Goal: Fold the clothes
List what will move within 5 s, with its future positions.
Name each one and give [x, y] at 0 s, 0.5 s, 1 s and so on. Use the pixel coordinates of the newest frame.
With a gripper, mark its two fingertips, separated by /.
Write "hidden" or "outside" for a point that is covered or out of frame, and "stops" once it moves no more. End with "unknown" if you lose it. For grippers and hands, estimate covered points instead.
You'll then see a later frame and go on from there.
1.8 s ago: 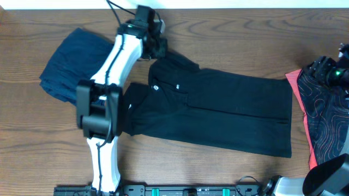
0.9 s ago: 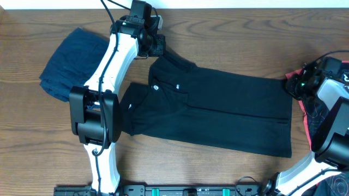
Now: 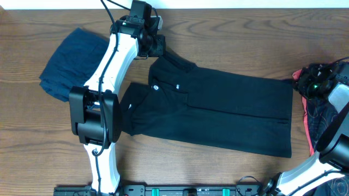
robot's right gripper: [294, 82]/[302, 90] [288, 80]/[295, 86] [287, 80]/[294, 86] [286, 80]/[294, 86] [284, 81]/[292, 86] [282, 82]/[288, 86] [303, 86]/[309, 94] [288, 82]/[293, 88] [282, 80]/[291, 86] [287, 80]/[295, 85] [291, 84]/[299, 89]

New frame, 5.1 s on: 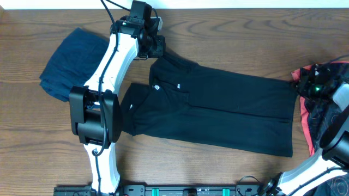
black polo shirt: [210, 108] [210, 108] [210, 108] [210, 108] [204, 114] [200, 120] [199, 121] stops
robot's left gripper: [160, 51]/[161, 51] [160, 51]/[161, 51] [160, 52]/[161, 52] [159, 56]/[159, 56] [148, 76]/[148, 76] [137, 96]/[138, 96] [135, 120]/[136, 120] [135, 120]/[136, 120] [136, 120]/[137, 120] [135, 119]/[138, 119] [131, 117]/[139, 118]
robot's right gripper: [293, 85]/[300, 90] [295, 85]/[302, 90] [287, 84]/[290, 85] [290, 89]/[290, 89] [301, 96]/[301, 96] [306, 117]/[306, 117] [307, 122]/[307, 122] [305, 125]/[305, 125] [304, 132]/[307, 134] [295, 127]/[302, 132] [283, 126]/[290, 132]

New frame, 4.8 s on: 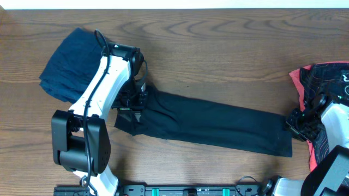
black polo shirt: [200, 122] [200, 122] [200, 122] [199, 122] [202, 122] [199, 121] [190, 120] [188, 119] stops
robot's left gripper: [131, 120]/[138, 120] [133, 113]/[142, 113] [134, 110]/[143, 110] [135, 108]/[144, 109] stops
robot's right gripper: [284, 128]/[291, 134] [288, 124]/[298, 134] [285, 133]/[296, 143] [287, 135]/[287, 135] [295, 131]/[295, 131] [275, 128]/[275, 128] [253, 122]/[253, 122] [235, 117]/[243, 121] [263, 112]/[264, 112] [232, 124]/[232, 124] [242, 115]/[246, 117]

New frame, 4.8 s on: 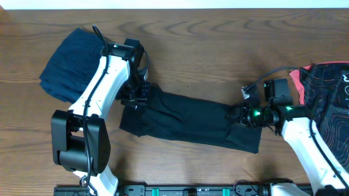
black polo shirt: [188, 119] [189, 114] [191, 109] [193, 104] [192, 104] [191, 105] [191, 105] [199, 105] [215, 107] [211, 107] [204, 107]
robot's left gripper: [135, 106]/[144, 107] [146, 104]/[147, 104] [158, 114]/[158, 114] [164, 93]/[164, 93] [145, 95]/[160, 94] [138, 100]/[155, 99] stops
robot's right gripper: [227, 116]/[227, 116] [263, 123]/[265, 124] [257, 126]/[257, 126] [251, 97]/[256, 101] [272, 104]/[279, 112] [268, 111]/[276, 118] [258, 112]/[262, 115] [261, 114]/[261, 114] [285, 106]/[285, 106] [255, 103]/[255, 103] [229, 105]/[235, 105]

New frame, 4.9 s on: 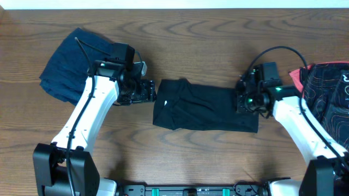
black polo shirt: [204, 107] [204, 107] [203, 107] [203, 107] [200, 109] stops
robot's left gripper: [138, 99]/[156, 98] [138, 99]/[156, 98] [138, 99]/[156, 98] [138, 99]/[156, 98] [138, 99]/[156, 98] [138, 99]/[156, 98] [138, 99]/[157, 98] [137, 104]/[159, 103] [140, 96]/[163, 96] [149, 103]/[170, 101] [168, 103]/[182, 99]
robot's right gripper: [234, 104]/[237, 104] [229, 105]/[240, 105] [221, 118]/[234, 115] [236, 121]/[236, 121] [230, 122]/[230, 122] [217, 128]/[224, 124] [235, 104]/[235, 104] [223, 102]/[223, 102] [234, 117]/[234, 117] [234, 126]/[234, 126] [234, 126]/[234, 126]

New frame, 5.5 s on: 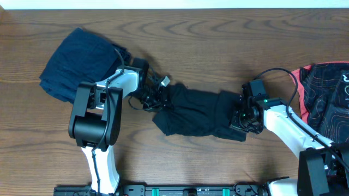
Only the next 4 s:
black polo shirt: [201, 113] [188, 111] [184, 110] [190, 115] [189, 114] [190, 114] [200, 117] stops
robot's left gripper: [173, 110]/[174, 110] [154, 99]/[155, 99] [187, 102]/[188, 102] [188, 112]/[205, 119] [171, 90]/[193, 94] [157, 89]/[179, 92] [156, 92]/[178, 95] [164, 99]/[184, 102] [174, 101]/[185, 104]
robot's right gripper: [234, 126]/[234, 126] [244, 121]/[244, 121] [252, 120]/[252, 120] [252, 120]/[252, 120] [220, 113]/[230, 112] [196, 116]/[199, 115] [218, 114]/[230, 113] [221, 117]/[232, 116] [218, 111]/[228, 110]

